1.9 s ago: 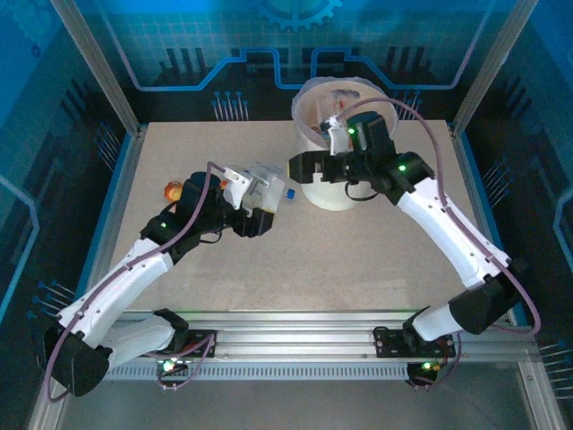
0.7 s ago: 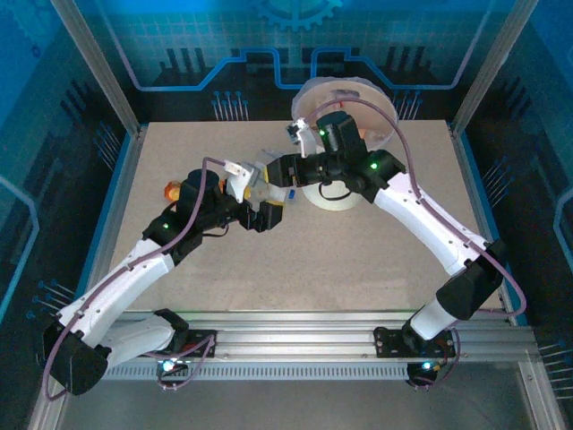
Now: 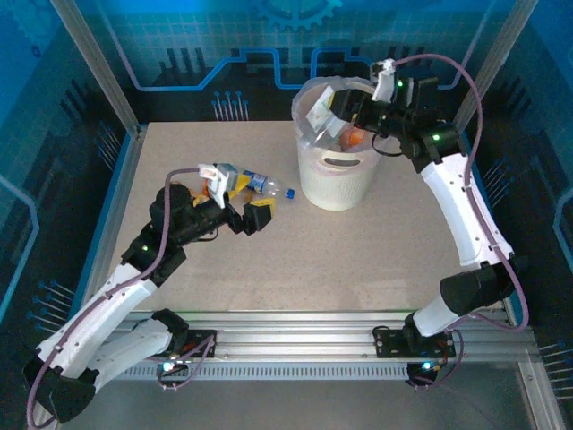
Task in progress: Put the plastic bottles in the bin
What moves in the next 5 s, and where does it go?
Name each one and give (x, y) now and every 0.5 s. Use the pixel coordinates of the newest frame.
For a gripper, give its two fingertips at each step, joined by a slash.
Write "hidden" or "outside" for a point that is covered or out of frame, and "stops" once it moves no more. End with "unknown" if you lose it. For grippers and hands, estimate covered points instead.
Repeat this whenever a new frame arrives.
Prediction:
clear bottle with white label: (324, 117) (349, 91) (352, 111) (359, 126) (356, 131) (353, 135) (350, 139) (353, 141) stops
robot's left gripper: (250, 179)/(274, 200) (247, 180)/(273, 199) (247, 182)/(273, 199) (247, 182)/(274, 199) (247, 183)/(274, 199) (246, 183)/(273, 199) (239, 181)/(267, 196) (210, 186)/(243, 185) (172, 195)/(198, 176) (171, 215)/(191, 192) (174, 208)/(192, 186)
robot's right gripper: (330, 101)/(343, 106) (355, 78)/(368, 86) (355, 95)/(367, 104) (358, 101)/(381, 114) (361, 104)/(384, 112) (358, 116)/(371, 119) (359, 123)/(370, 125) (354, 120)/(377, 122) (348, 109)/(382, 109) (356, 126)/(391, 127) (348, 129)/(383, 129)

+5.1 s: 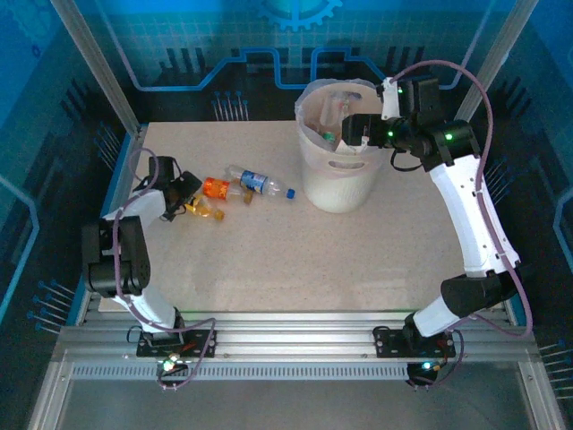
orange juice bottle with yellow cap: (192, 202) (192, 203) (184, 216) (182, 201) (185, 181) (252, 120) (308, 102) (328, 107) (329, 120) (336, 100) (346, 83)
robot's left gripper: (175, 208)/(193, 185) (180, 213)/(195, 193) (182, 222)/(197, 202) (188, 231)/(200, 215) (186, 195)/(204, 185) (244, 133)/(264, 137) (305, 103)/(321, 115) (319, 112)/(333, 127) (320, 126)/(333, 142) (302, 114)/(328, 143) (264, 130)/(296, 151)
robot's right gripper: (348, 129)/(382, 129) (346, 130)/(381, 130) (346, 130)/(380, 130) (346, 133)/(380, 133) (350, 132)/(385, 133) (352, 130)/(387, 133) (351, 109)/(380, 113) (321, 91)/(346, 91) (320, 92)/(334, 92) (333, 68)/(348, 70) (349, 47)/(365, 50)

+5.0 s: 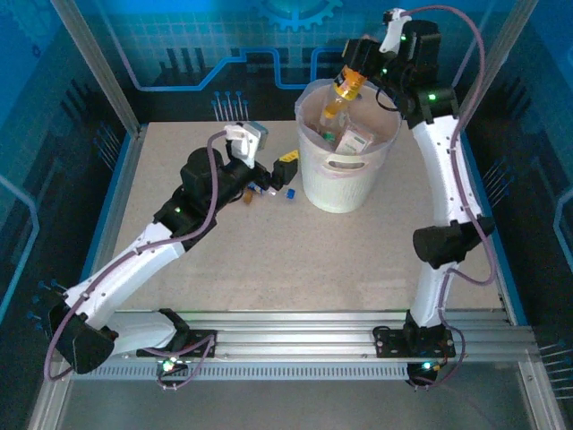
clear bottle with white label: (353, 143) (351, 144) (349, 147) (347, 147) stops
orange juice bottle with yellow cap: (346, 83) (334, 95) (323, 116) (326, 117) (322, 115) stops
robot's left gripper: (263, 130)/(296, 151) (235, 149)/(269, 155) (234, 153)/(268, 156) (235, 155)/(268, 158) (234, 155)/(268, 158) (235, 158)/(268, 160) (232, 157)/(265, 158) (225, 158)/(258, 156) (221, 161)/(252, 156) (216, 172)/(245, 161) (201, 192)/(225, 172)
robot's right gripper: (349, 47)/(365, 50) (325, 65)/(341, 66) (313, 91)/(329, 90) (313, 92)/(331, 90) (306, 98)/(337, 91) (310, 88)/(341, 84) (313, 74)/(338, 71) (317, 74)/(333, 73) (322, 88)/(335, 86) (327, 98)/(342, 96) (321, 89)/(353, 85)

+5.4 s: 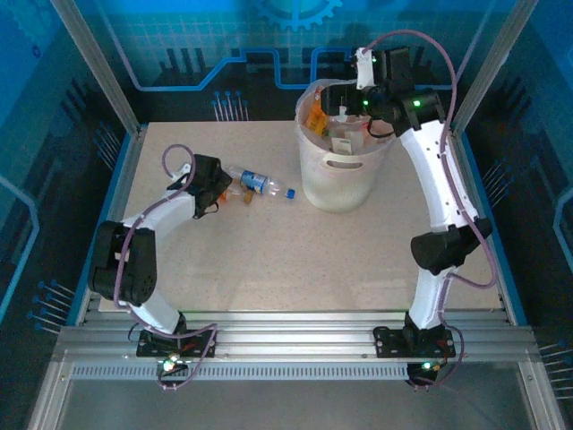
orange-label bottle with brown cap: (222, 190) (222, 190) (222, 190) (214, 188) (205, 185) (233, 165) (278, 143) (334, 105) (349, 106) (345, 127) (340, 145)
robot's left gripper: (200, 203)/(220, 180) (202, 201)/(220, 178) (206, 201)/(218, 183) (206, 205)/(215, 192) (197, 192)/(207, 178) (221, 170)/(234, 161) (273, 131)/(289, 136) (334, 85)/(348, 100) (344, 92)/(357, 108) (335, 92)/(356, 116) (336, 88)/(363, 115)
robot's right gripper: (326, 99)/(360, 97) (330, 110)/(365, 106) (329, 118)/(364, 115) (334, 122)/(369, 120) (336, 131)/(370, 130) (335, 136)/(369, 135) (340, 138)/(375, 137) (367, 142)/(405, 146) (371, 145)/(409, 150) (370, 146)/(406, 151) (367, 146)/(403, 151)

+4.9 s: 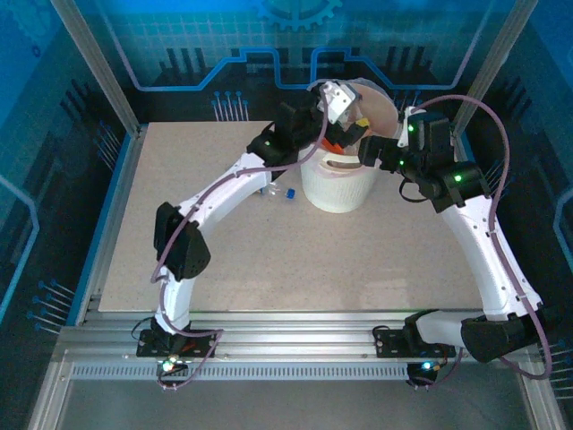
blue-label water bottle: (259, 183) (259, 183) (259, 183) (259, 183) (259, 183) (259, 183) (258, 184) (254, 192) (253, 189) (259, 142) (327, 97)
robot's left gripper: (337, 92)/(363, 119) (290, 76)/(327, 100) (176, 142)/(211, 131) (158, 209)/(185, 187) (162, 228)/(186, 205) (163, 232)/(188, 210) (164, 234)/(189, 211) (168, 234)/(193, 213) stops
robot's right gripper: (367, 146)/(404, 151) (352, 148)/(388, 147) (282, 159)/(315, 138) (238, 172)/(263, 147) (238, 199)/(257, 174) (243, 196)/(260, 172) (250, 198)/(267, 176) (251, 205)/(260, 191) (248, 204)/(257, 194) (254, 157)/(266, 145) (317, 111)/(334, 103)

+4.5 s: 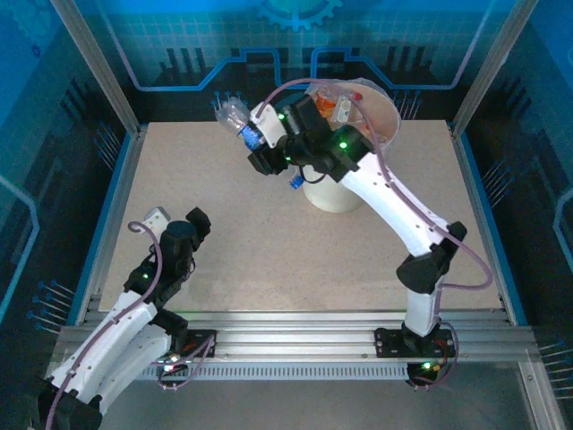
orange juice bottle with yellow cap: (319, 115) (319, 115) (319, 115) (319, 115) (319, 115) (319, 117) (319, 117) (319, 119) (320, 121) (321, 126) (321, 127)
blue-label water bottle: (259, 142) (327, 97) (364, 85) (358, 92) (362, 95) (365, 105) (368, 109) (368, 110) (369, 114) (373, 116) (374, 116)
robot's right gripper: (253, 158)/(266, 146) (316, 112)/(332, 103) (352, 92)/(367, 89) (347, 99)/(361, 97) (351, 102)/(365, 98) (352, 117)/(376, 110) (352, 96)/(385, 87) (347, 92)/(375, 85) (356, 95)/(374, 91) (360, 101)/(377, 96) (358, 105)/(384, 98)

